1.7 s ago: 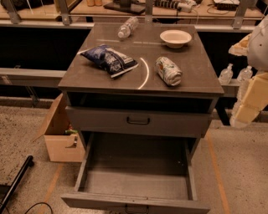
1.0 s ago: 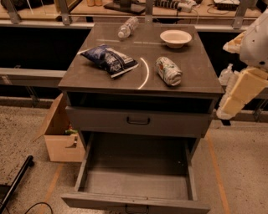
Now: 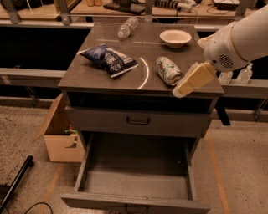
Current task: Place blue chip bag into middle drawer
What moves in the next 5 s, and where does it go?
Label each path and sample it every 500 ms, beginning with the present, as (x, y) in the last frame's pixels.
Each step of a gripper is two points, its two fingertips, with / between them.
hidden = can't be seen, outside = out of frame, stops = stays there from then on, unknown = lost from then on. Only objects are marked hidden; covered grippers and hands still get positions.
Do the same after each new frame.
blue chip bag: (110, 61) (110, 61) (110, 61) (110, 61) (110, 61) (110, 61) (110, 60) (109, 58) (106, 56) (114, 59) (120, 66)
robot gripper: (177, 94)/(198, 42) (172, 93)/(195, 43) (159, 87)/(184, 43) (143, 81)/(168, 45) (126, 76)/(150, 46) (109, 72)/(133, 47) (99, 69)/(121, 47) (96, 67)/(115, 49) (100, 64)/(111, 55) (113, 64)/(121, 55) (121, 70)/(129, 61)

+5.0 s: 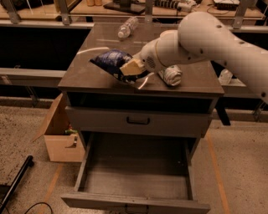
blue chip bag: (120, 66) (126, 80) (127, 96) (126, 113) (125, 130) (125, 133) (128, 144) (130, 154) (132, 160) (133, 166) (131, 172)
robot gripper: (121, 70)/(129, 61) (127, 84)/(134, 74) (128, 100)/(135, 90) (128, 118)/(134, 107) (127, 135)/(133, 124) (128, 138)/(133, 128) (131, 150)/(136, 139) (132, 160)/(137, 149) (134, 166)/(139, 155) (134, 172)/(139, 160) (132, 176)/(137, 166)

